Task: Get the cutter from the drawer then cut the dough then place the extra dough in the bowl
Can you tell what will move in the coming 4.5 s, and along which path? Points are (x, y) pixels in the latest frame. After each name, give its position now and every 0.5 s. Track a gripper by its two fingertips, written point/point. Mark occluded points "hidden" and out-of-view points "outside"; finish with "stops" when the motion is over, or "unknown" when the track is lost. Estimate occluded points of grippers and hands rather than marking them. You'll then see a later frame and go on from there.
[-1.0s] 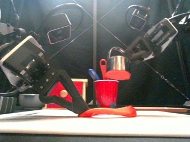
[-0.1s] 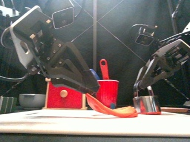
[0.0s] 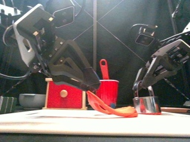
orange dough ring: (112, 106) (109, 112) (109, 113) (109, 113) (109, 113) (108, 112) (100, 99) (79, 75) (58, 64) (44, 73)
left gripper: (96, 89)/(91, 91) (102, 85)/(94, 90) (107, 93)/(99, 96) (112, 100)/(105, 101) (116, 106)/(111, 106) (119, 109)/(116, 108) (107, 89)/(104, 89) (80, 59)/(78, 60) (59, 51)/(58, 52) (47, 61)/(45, 62)
right gripper: (142, 87)/(134, 89) (145, 86)/(133, 89) (146, 86)/(133, 89) (146, 84)/(134, 87) (147, 82)/(135, 85) (148, 80)/(135, 83) (148, 81)/(136, 84) (148, 82)/(137, 86) stops

